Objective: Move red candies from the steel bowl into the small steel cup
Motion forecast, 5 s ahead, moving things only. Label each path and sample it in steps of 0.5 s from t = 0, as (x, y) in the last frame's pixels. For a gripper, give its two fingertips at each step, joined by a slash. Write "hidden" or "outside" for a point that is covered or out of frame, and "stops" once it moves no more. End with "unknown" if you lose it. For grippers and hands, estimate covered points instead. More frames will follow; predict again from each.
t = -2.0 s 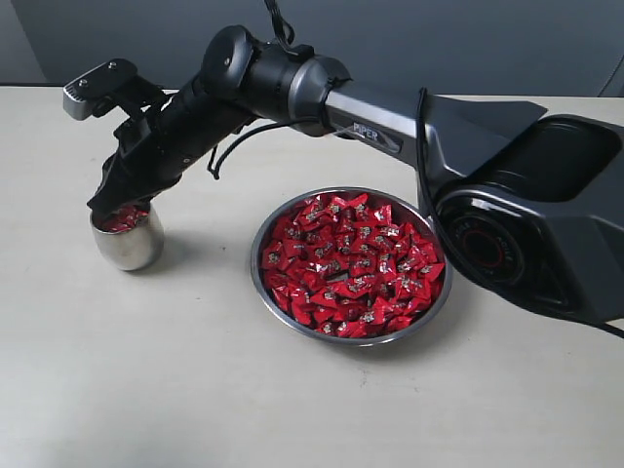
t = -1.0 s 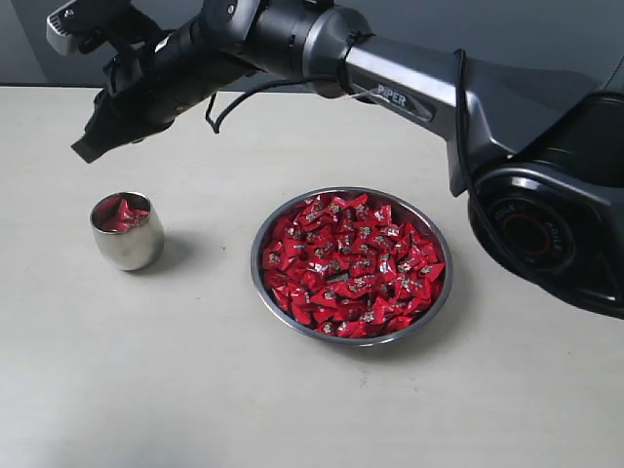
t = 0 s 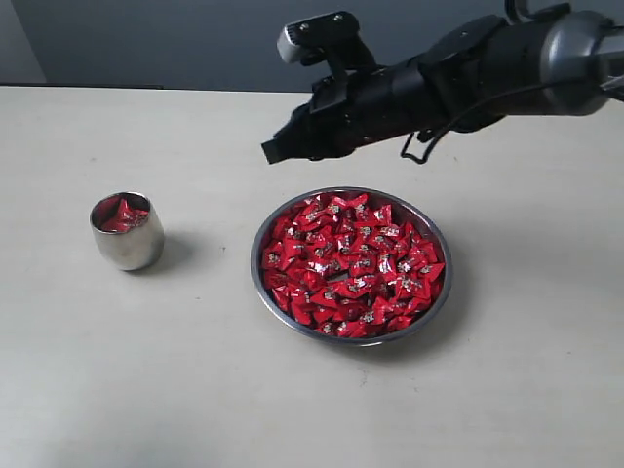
red wrapped candy: (349, 309) (349, 309) (349, 309) (349, 309) (349, 309) (349, 309) (349, 309) (349, 307) (338, 254) hidden (181, 140)
robot's right gripper: (278, 147)/(278, 147) (351, 265)/(351, 265) (344, 299)/(344, 299) (347, 306)/(347, 302) (338, 313)/(344, 283) (339, 319)/(345, 290) (342, 306)/(342, 306) (343, 290)/(343, 289) (342, 229)/(342, 229) (289, 166)/(289, 165) (185, 135)/(185, 135)

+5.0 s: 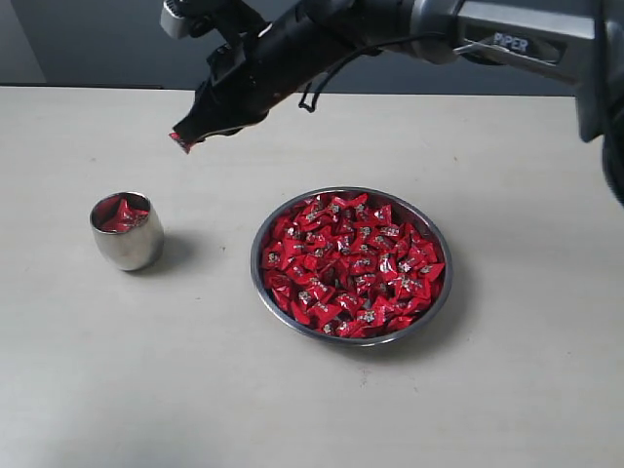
red wrapped candy: (181, 140) (150, 167) (119, 194) (116, 211) stops
robot's right gripper: (185, 135)/(185, 135) (113, 174)/(113, 174) (112, 189)/(112, 189) (104, 206)/(122, 191) (117, 176)/(125, 169) (137, 106)/(137, 106) (258, 116)/(258, 116) (335, 191)/(335, 191) (369, 245)/(369, 244) (374, 275)/(387, 272) (348, 253)/(378, 259)

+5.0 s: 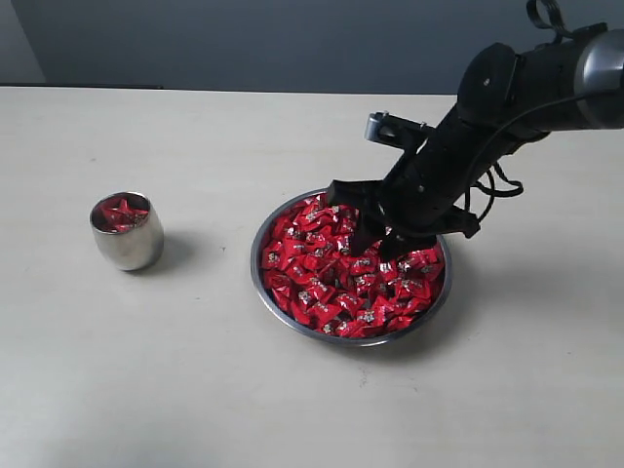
red wrapped candy: (387, 267) (387, 267) (385, 269) hidden hidden (368, 200) (246, 158) (142, 171) (125, 202) (125, 206) (128, 208)
robot's right gripper: (348, 253)/(378, 259) (365, 277)/(396, 281) (356, 280)/(387, 286) (360, 296)/(391, 298) (380, 297)/(381, 297) (369, 232)/(370, 232) (254, 96)/(255, 96) (128, 163)/(129, 163) (122, 200)/(123, 200) (118, 199)/(130, 193) (111, 203)/(136, 191)

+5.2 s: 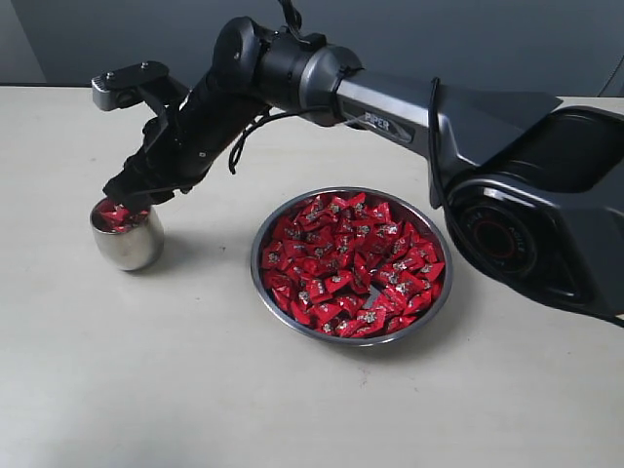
robot's right gripper: (120, 209)/(144, 195) (117, 216)/(141, 201) (107, 210)/(143, 187) (124, 186)/(155, 166) (184, 73)/(184, 73) (356, 140)/(356, 140) (373, 233)/(373, 233) (374, 237)/(374, 237) (369, 234)/(369, 234) (377, 230)/(377, 230) (375, 241)/(377, 216)

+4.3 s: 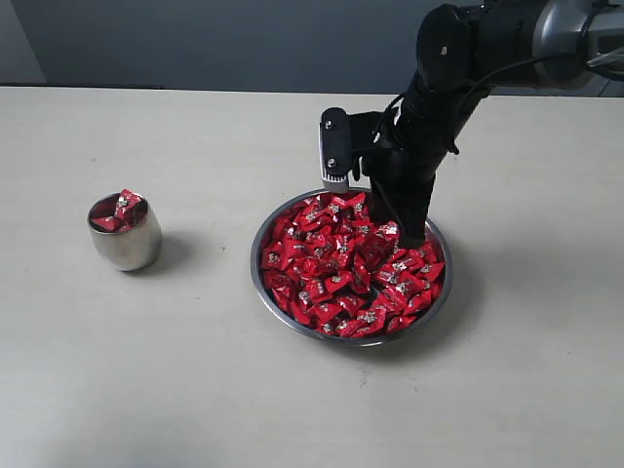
red wrapped candy: (375, 248) (375, 248) (375, 248) (376, 252) (376, 257) (376, 258) (361, 228) (250, 155) (122, 185) (114, 198) (111, 207)
robot's right gripper: (374, 223)/(374, 223) (372, 242)/(375, 216) (371, 238)/(373, 218) (370, 252)/(373, 233) (370, 265)/(371, 246) (372, 261)/(373, 249) (367, 226)/(370, 214) (211, 133)/(222, 127) (95, 181)/(107, 174) (87, 200)/(98, 193) (92, 204)/(103, 196)

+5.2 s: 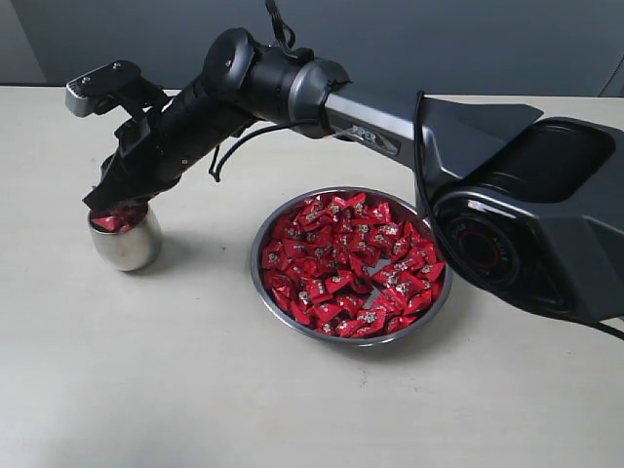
robot's right gripper: (93, 205)/(103, 198) (93, 216)/(110, 202) (91, 209)/(112, 192) (90, 152)/(115, 135) (102, 110)/(102, 109) (186, 106)/(186, 106) (295, 65)/(295, 65) (305, 101)/(306, 101) (414, 124)/(414, 124) outside outside

